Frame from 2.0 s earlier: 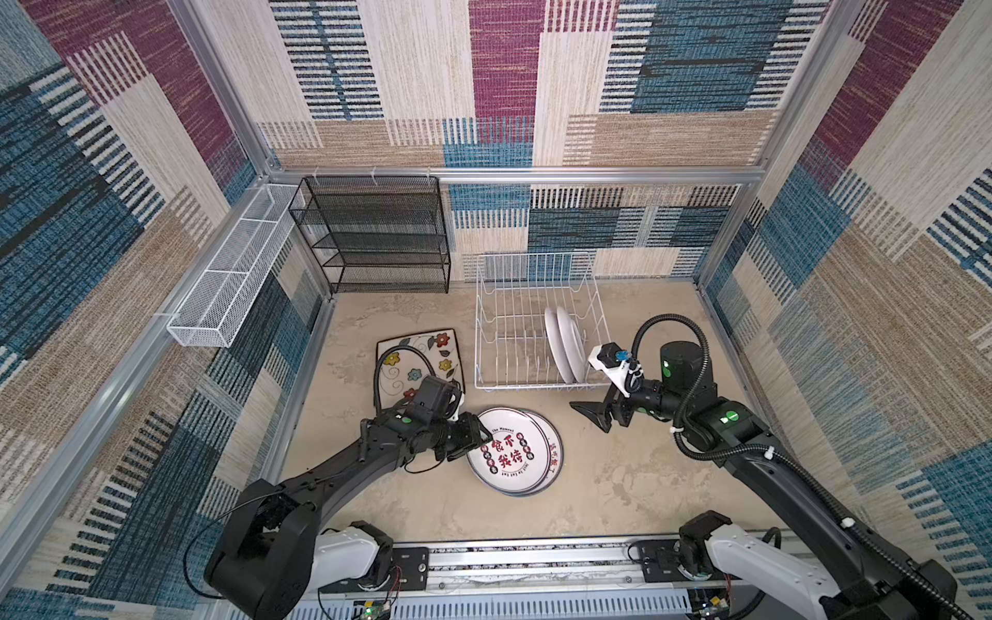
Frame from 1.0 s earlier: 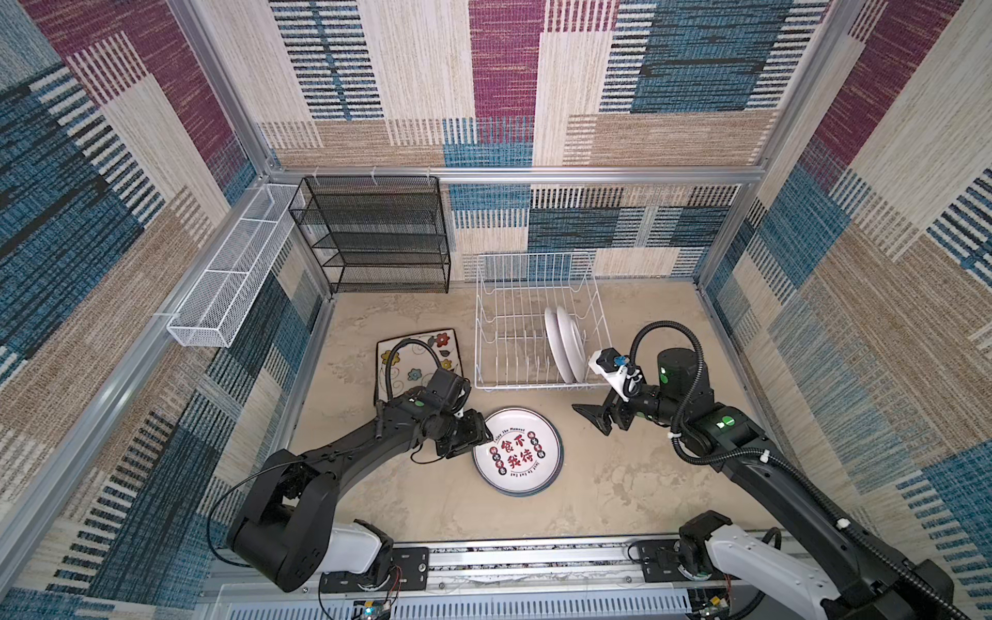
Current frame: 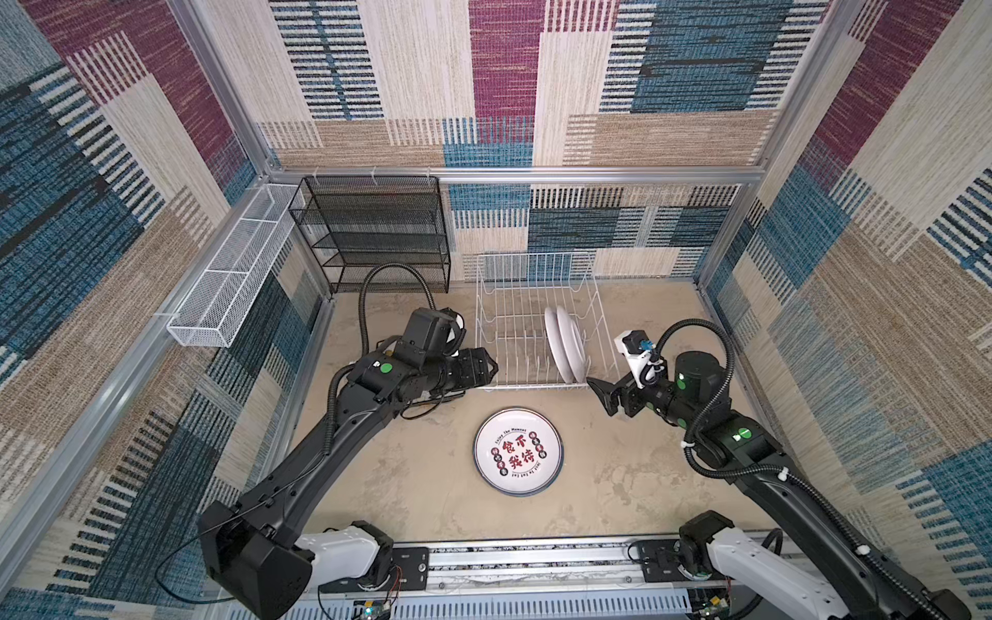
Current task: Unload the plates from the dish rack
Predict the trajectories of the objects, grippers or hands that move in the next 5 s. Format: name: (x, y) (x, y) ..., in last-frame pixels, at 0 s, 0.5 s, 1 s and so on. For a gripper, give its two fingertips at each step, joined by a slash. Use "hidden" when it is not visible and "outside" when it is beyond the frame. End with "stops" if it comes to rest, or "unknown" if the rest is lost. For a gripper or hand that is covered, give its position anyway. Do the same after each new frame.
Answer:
white plate with black emblem: (558, 344) (558, 344) (558, 344) (558, 344) (560, 344) (561, 344) (561, 342) (560, 337) (555, 333) (543, 329) (525, 321)
robot's left gripper: (467, 376)/(497, 368) (505, 352)/(533, 345) (535, 340)/(552, 336) (545, 341)/(558, 337) (556, 342)/(563, 339) (562, 341)/(565, 340) (562, 337)/(565, 335) (562, 330)/(565, 329) (556, 326)/(559, 325) (547, 325)/(550, 324) (526, 314)/(529, 313)
robot's right gripper: (587, 379)/(621, 353) (589, 371)/(625, 352) (597, 364)/(634, 350) (597, 361)/(633, 348) (598, 359)/(634, 345) (599, 358)/(635, 344) (599, 353)/(636, 339) (600, 351)/(637, 337) (601, 349)/(639, 336) (599, 348)/(636, 335) (594, 342)/(628, 332)

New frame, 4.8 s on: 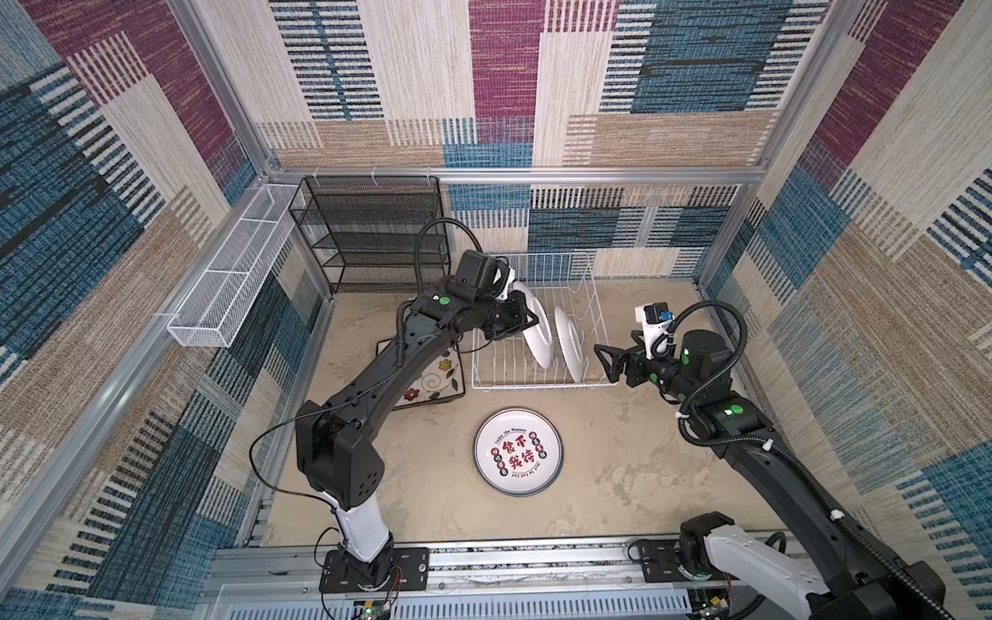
white plate with black emblem: (533, 326) (513, 315) (502, 311) (521, 331) (533, 339) (536, 338) (541, 331) (553, 323) (558, 316) (553, 315) (546, 322)
robot's left gripper: (535, 321)/(538, 320) (509, 315)/(512, 315) (495, 339)/(499, 342) (508, 361)/(510, 365) (520, 363)/(520, 366) (524, 361)/(523, 364) (523, 359)/(523, 363) (506, 340)/(519, 372) (451, 326)/(492, 345) (491, 331)/(511, 326) (518, 330)/(524, 325)
robot's right gripper: (596, 346)/(631, 334) (589, 332)/(619, 329) (578, 316)/(599, 319) (572, 304)/(589, 309) (554, 323)/(570, 329) (558, 332)/(564, 335) (560, 328)/(562, 330) (578, 317)/(580, 319) (587, 312)/(588, 313) (579, 304)/(581, 305) (569, 315)/(570, 316)

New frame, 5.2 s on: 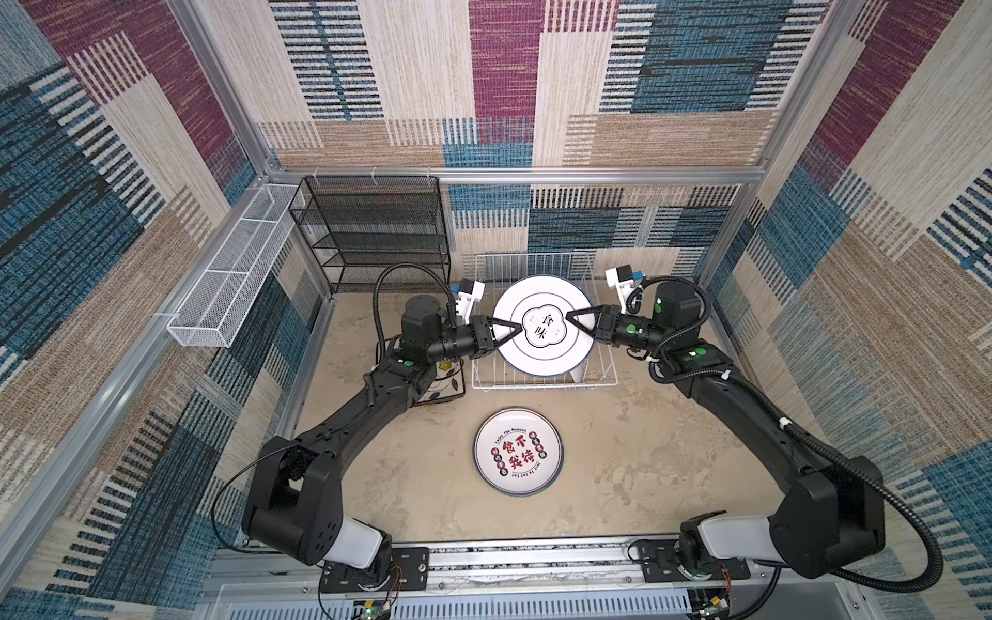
white plate with black emblem: (544, 326) (544, 329) (518, 351) (492, 402) (488, 436) (498, 446) (507, 446) (509, 447) (508, 448) (510, 447) (516, 448)
robot's left gripper: (520, 330)/(522, 328) (518, 332)/(519, 331) (495, 347)/(497, 345) (463, 409)/(465, 407) (460, 443)/(463, 441) (473, 446)/(475, 444) (486, 446)/(488, 444) (486, 447)/(493, 442) (474, 449)/(490, 442) stops
robot's right gripper: (567, 316)/(568, 317) (572, 315)/(577, 318) (590, 311)/(619, 305) (595, 349)/(628, 324) (591, 377)/(619, 344) (585, 383)/(612, 351) stops

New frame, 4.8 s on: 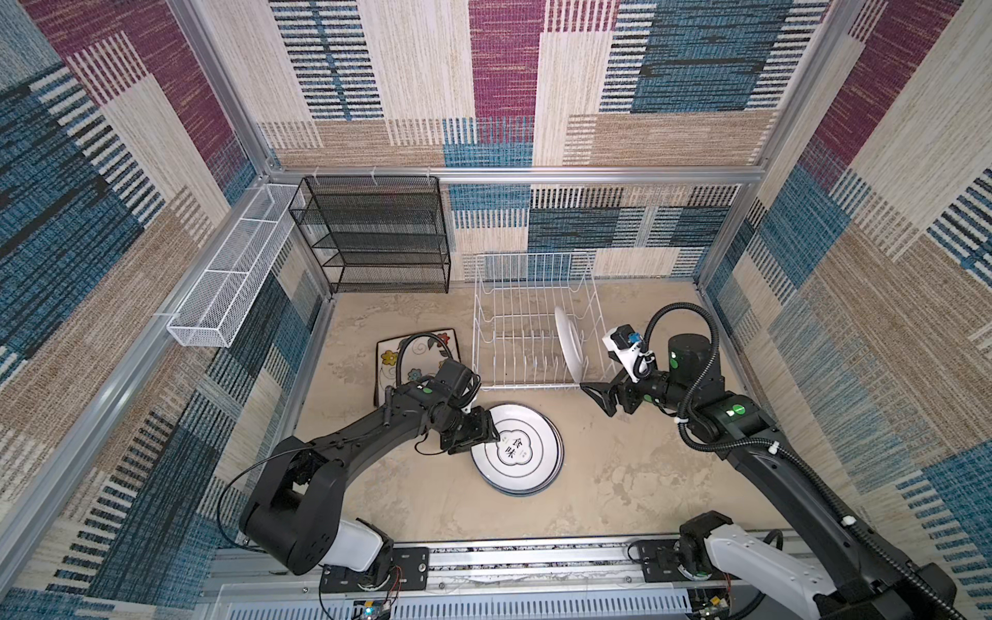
white plate with orange sunburst: (570, 344) (570, 344) (570, 344) (570, 344) (570, 344) (570, 344) (572, 344) (576, 339) (571, 324) (538, 310) (498, 315)
robot's left gripper: (475, 447)/(499, 439) (466, 445)/(492, 438) (470, 395)/(497, 391) (521, 346)/(549, 345) (554, 342)/(577, 339) (569, 346)/(582, 344) (579, 345)/(581, 344) (581, 343)/(584, 342) (580, 325)/(583, 324) (546, 320)/(550, 320) (493, 340)/(497, 342)
robot's right gripper: (581, 385)/(608, 355) (582, 385)/(609, 355) (590, 372)/(624, 349) (614, 351)/(654, 343) (617, 353)/(657, 349) (620, 355)/(661, 352) (620, 347)/(660, 344) (620, 340)/(661, 337) (625, 330)/(667, 328) (605, 320)/(637, 319) (581, 311)/(599, 312)

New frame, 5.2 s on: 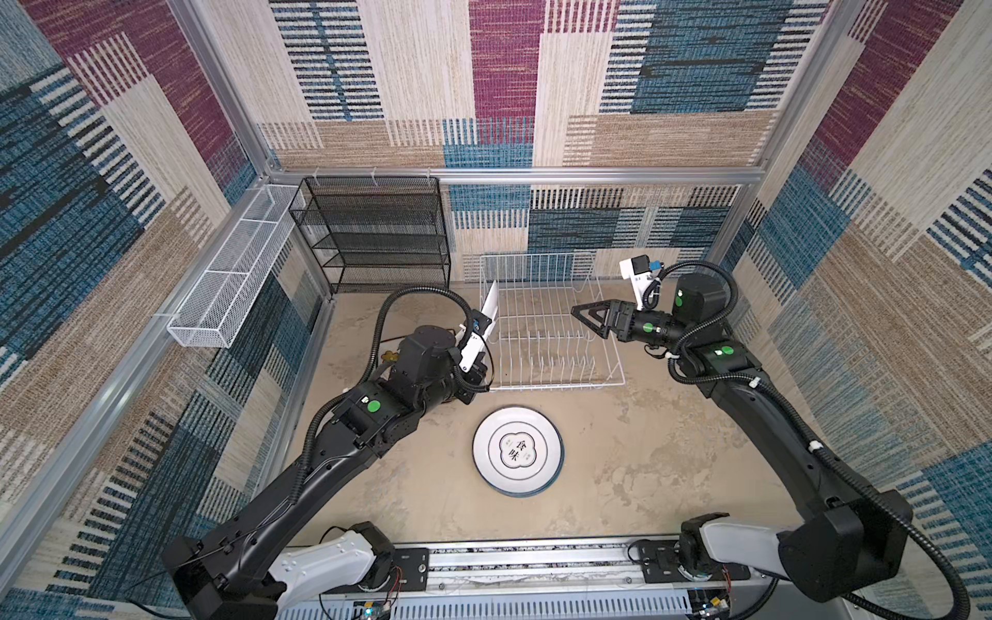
white plate with orange sunburst: (484, 321) (485, 339) (499, 356) (508, 360) (513, 357) (513, 355) (514, 355) (519, 343) (541, 322) (543, 327) (536, 333)
robot's left gripper: (479, 351)/(483, 354) (474, 368)/(476, 372) (486, 375)/(487, 379) (493, 376)/(493, 379) (497, 374)/(497, 378) (499, 373)/(498, 376) (499, 370)/(498, 382) (490, 357)/(497, 390) (453, 340)/(492, 370) (450, 338)/(482, 336) (490, 343)/(503, 334)
robot's right gripper: (573, 309)/(589, 311) (545, 317)/(562, 317) (537, 331)/(555, 335) (534, 342)/(545, 346) (532, 350)/(538, 352) (529, 351)/(534, 353) (530, 349)/(532, 351) (540, 334)/(542, 335) (563, 316)/(565, 317) (564, 320)/(565, 322) (557, 324)/(558, 325)

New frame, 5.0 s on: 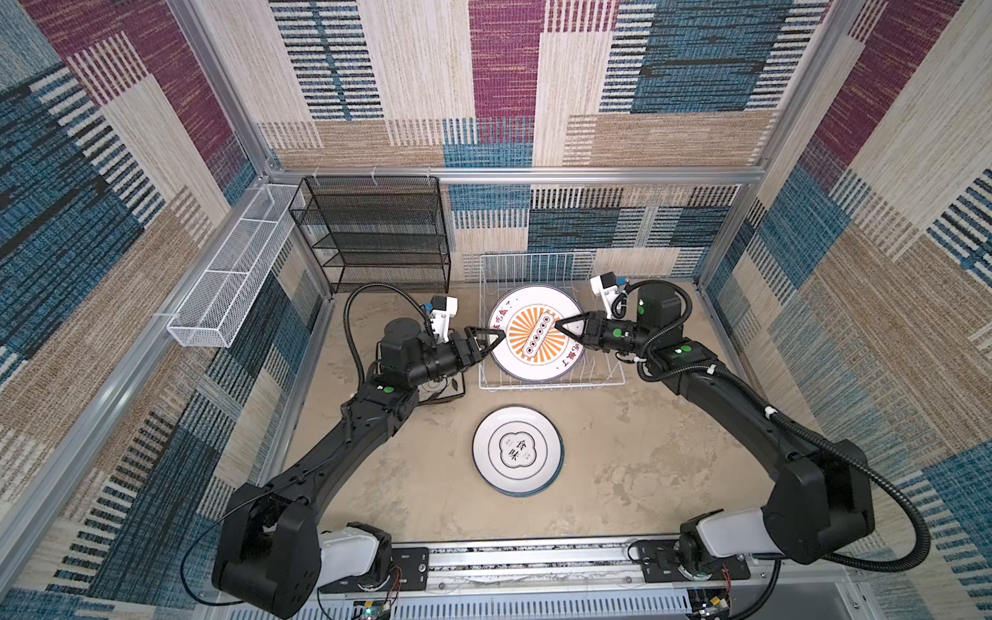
white plate with orange sunburst: (536, 333) (530, 336) (525, 339) (522, 339) (510, 357) (487, 423) (485, 448) (498, 450) stops
robot's left gripper: (490, 343)/(503, 334) (502, 345)/(508, 339) (509, 342)/(511, 340) (506, 342)/(507, 340) (489, 357)/(492, 355) (467, 419)/(470, 417) (463, 448)/(467, 446) (476, 450)/(480, 447) (484, 446)/(488, 444) (480, 444)/(495, 436) (469, 448)/(488, 439)
robot's right gripper: (557, 324)/(558, 325) (550, 326)/(552, 327) (544, 330)/(545, 331) (543, 326)/(549, 330) (564, 323)/(590, 319) (584, 356)/(615, 335) (585, 381)/(615, 356) stops

